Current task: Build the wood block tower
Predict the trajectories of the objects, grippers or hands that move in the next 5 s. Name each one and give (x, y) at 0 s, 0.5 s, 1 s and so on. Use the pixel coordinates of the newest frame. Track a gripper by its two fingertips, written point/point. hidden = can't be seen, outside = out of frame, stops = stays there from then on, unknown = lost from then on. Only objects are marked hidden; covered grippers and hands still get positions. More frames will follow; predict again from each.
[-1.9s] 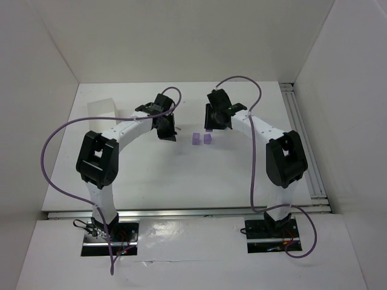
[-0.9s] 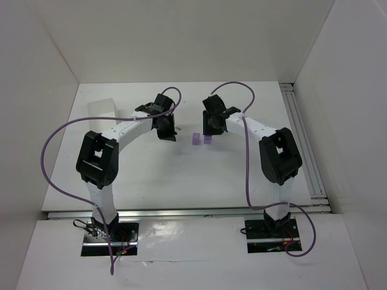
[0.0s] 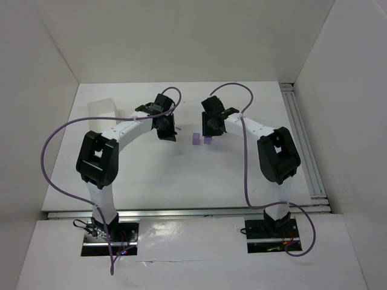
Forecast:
robot's left gripper: (175, 140)/(175, 140) (175, 140)/(175, 140) (175, 140)/(175, 140) (179, 138)/(179, 138) (184, 143)/(184, 143) (186, 141)/(186, 141) (191, 141)/(191, 141) (193, 142)/(193, 142) stops
robot's right gripper: (205, 135)/(211, 135) (204, 135)/(212, 135) (204, 132)/(213, 132) (226, 125)/(228, 125) (220, 140)/(221, 140) (217, 142)/(217, 142) (214, 139)/(215, 139) (212, 139)/(212, 139) stops

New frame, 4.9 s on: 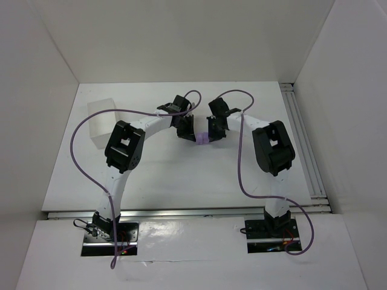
robot's left gripper: (195, 141)/(195, 141) (193, 140)/(196, 140) (182, 138)/(187, 138) (166, 147)/(171, 146) (165, 144)/(169, 143) (165, 144)/(169, 143) (165, 144)/(169, 144) (166, 143)/(170, 143) (183, 137)/(186, 137) (187, 137)/(189, 137) (192, 139)/(194, 139)
robot's right gripper: (210, 141)/(210, 141) (210, 140)/(211, 140) (213, 139)/(214, 139) (216, 150)/(218, 151) (203, 150)/(205, 151) (201, 147)/(203, 147) (200, 145)/(202, 145) (202, 147)/(205, 148) (205, 122)/(207, 123) (220, 124)/(223, 125) (225, 126)/(228, 127)

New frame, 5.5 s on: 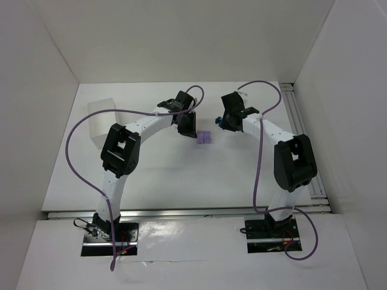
robot's left gripper: (195, 137)/(196, 137) (194, 139)/(196, 139) (188, 139)/(190, 139) (181, 136)/(183, 136) (181, 136)/(183, 136) (181, 136)/(183, 136) (181, 136)/(183, 136) (181, 136)/(183, 136) (174, 134)/(176, 134) (168, 131)/(170, 131) (167, 131)/(169, 130)
robot's right gripper: (225, 126)/(227, 127) (223, 127)/(226, 128) (220, 133)/(223, 134) (216, 138)/(219, 139) (213, 138)/(216, 139) (212, 137)/(215, 138) (211, 138)/(214, 138) (215, 137)/(218, 137) (208, 151)/(211, 151) (199, 147)/(199, 147) (199, 144)/(200, 145)

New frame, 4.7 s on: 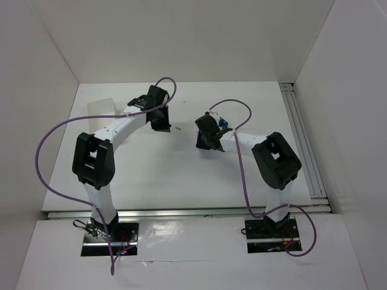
dark blue arch block: (222, 123) (222, 123) (222, 123) (222, 123) hidden hidden (222, 123) (223, 122) (228, 121) (237, 129) (236, 150)
robot's left gripper: (167, 131)/(169, 130) (167, 131)/(169, 130) (166, 131)/(168, 131) (167, 133)/(169, 132) (167, 133)/(169, 133) (166, 133)/(168, 133) (150, 128)/(156, 127) (145, 126)/(152, 125) stops
robot's right gripper: (199, 145)/(199, 145) (199, 144)/(200, 144) (200, 144)/(200, 144) (207, 139)/(208, 139) (214, 127)/(217, 128) (225, 123)/(237, 126) (221, 125)/(237, 125) (219, 128)/(233, 126) (224, 125)/(230, 125) (233, 141)/(238, 144) (230, 156)/(235, 162)

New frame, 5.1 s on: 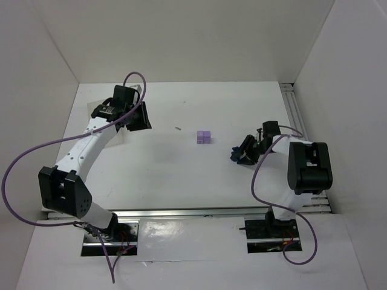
dark blue arch block: (235, 154) (238, 155) (237, 155) (235, 153) (235, 152) (235, 152) (231, 145) (224, 135) (216, 128) (205, 129) (204, 130)
robot's right gripper: (232, 156)/(237, 162) (238, 151)/(251, 161) (222, 155)/(237, 162) (226, 145)/(243, 150) (228, 148)/(247, 148) (227, 153)/(245, 152) (229, 152)/(243, 151) (230, 145)/(243, 145) (205, 120)/(219, 123) (198, 127)/(211, 129) (197, 128)/(211, 129)

